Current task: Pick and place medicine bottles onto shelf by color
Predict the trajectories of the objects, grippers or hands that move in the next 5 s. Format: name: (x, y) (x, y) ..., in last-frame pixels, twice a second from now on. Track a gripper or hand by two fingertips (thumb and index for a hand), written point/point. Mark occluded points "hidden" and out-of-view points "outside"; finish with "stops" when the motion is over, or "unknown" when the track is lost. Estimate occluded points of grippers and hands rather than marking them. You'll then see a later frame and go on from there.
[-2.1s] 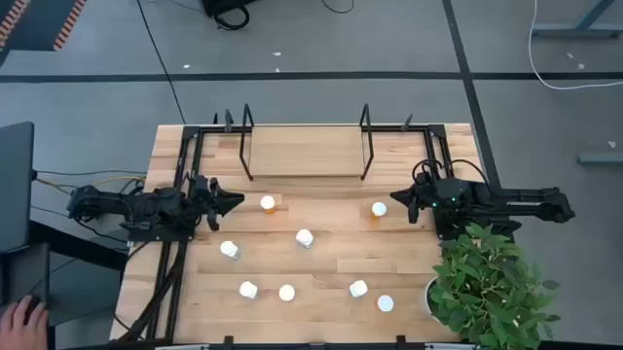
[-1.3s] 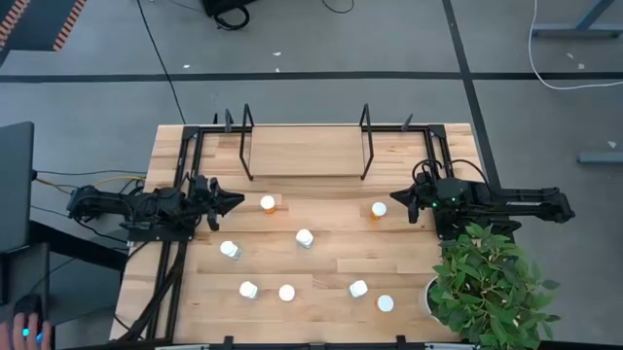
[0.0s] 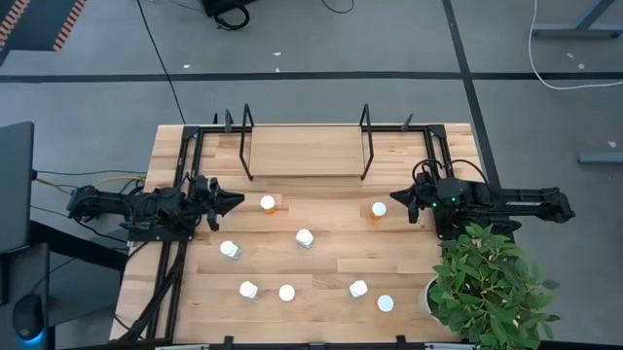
robot's left gripper: (245, 197)/(245, 199) (245, 197)/(245, 199) (243, 192)/(244, 196) (239, 179)/(240, 196) (256, 179)/(260, 197) (266, 190)/(269, 208) (265, 186)/(269, 207) (266, 193)/(269, 213) (266, 193)/(269, 213) (261, 191)/(265, 211) (261, 186)/(266, 206)
robot's right gripper: (390, 194)/(390, 194) (390, 194)/(390, 194) (390, 193)/(390, 193) (389, 178)/(389, 178) (390, 168)/(390, 168) (383, 168)/(384, 167) (379, 175)/(383, 165) (378, 176)/(382, 166) (371, 175)/(376, 164) (360, 182)/(370, 166) (377, 201)/(387, 185)

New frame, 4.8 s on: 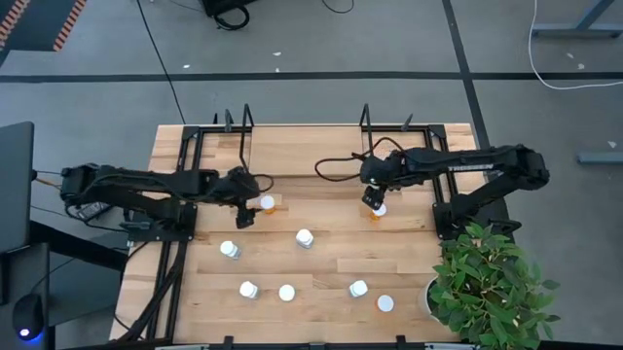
orange medicine bottle with white cap: (378, 211) hidden (378, 211) (378, 211) hidden hidden hidden hidden (354, 202) hidden hidden
robot's left gripper: (258, 189)/(263, 209) (274, 173)/(279, 194) stops
robot's right gripper: (369, 191)/(380, 175) (375, 207)/(385, 192) (371, 214)/(382, 200) (373, 217)/(383, 203) (372, 216)/(382, 204) (372, 215)/(381, 202) (374, 217)/(383, 204) (374, 217)/(382, 206) (363, 212)/(369, 202) (333, 205)/(336, 192) (327, 157)/(329, 144)

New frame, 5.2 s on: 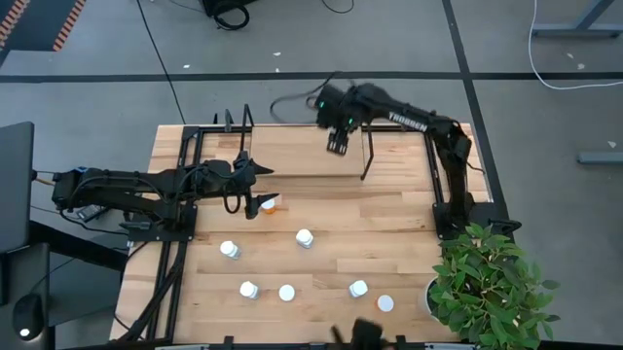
hand on the right: outside (380, 330)/(399, 318) (378, 330)/(397, 318) (374, 328)/(392, 316) (370, 325)/(388, 313) (367, 322)/(385, 310) (366, 320)/(383, 307) (370, 325)/(389, 313) (375, 328)/(394, 317) (375, 327)/(395, 315) (370, 331)/(389, 319)
robot's right gripper: (335, 138)/(340, 126) (342, 127)/(347, 117) (343, 133)/(348, 123) (340, 134)/(345, 124) (338, 137)/(341, 125) (339, 131)/(341, 120) (335, 128)/(338, 116) (341, 137)/(345, 126) stops

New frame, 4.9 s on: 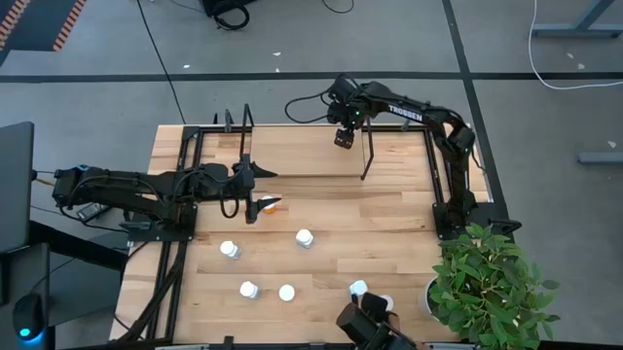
hand on the right: (373, 327)/(392, 315) (359, 346)/(378, 337) outside outside outside outside outside outside outside outside outside
robot's left gripper: (278, 175)/(281, 198) (278, 176)/(281, 198) (273, 179)/(276, 202) (266, 174)/(270, 196) stops
robot's right gripper: (340, 139)/(345, 127) (328, 138)/(333, 125) (321, 202)/(321, 187) (304, 227)/(305, 210) (303, 244)/(304, 223) (305, 245)/(306, 225) (302, 245)/(304, 225) (300, 243)/(302, 228) (307, 233)/(308, 223) (325, 172)/(331, 162) (340, 157)/(348, 149)

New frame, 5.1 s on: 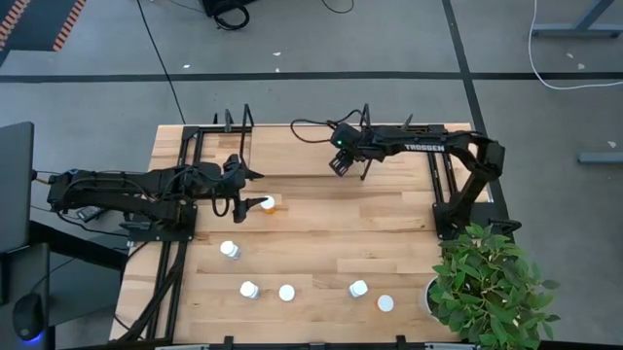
robot's right gripper: (342, 157)/(350, 149) (341, 162)/(350, 153) (340, 163)/(351, 151) (335, 159)/(346, 147) (342, 160)/(353, 149) (342, 163)/(354, 152) (339, 162)/(351, 152) (334, 159)/(346, 150) (332, 159)/(344, 150) (333, 167)/(344, 154) (334, 172)/(344, 153)

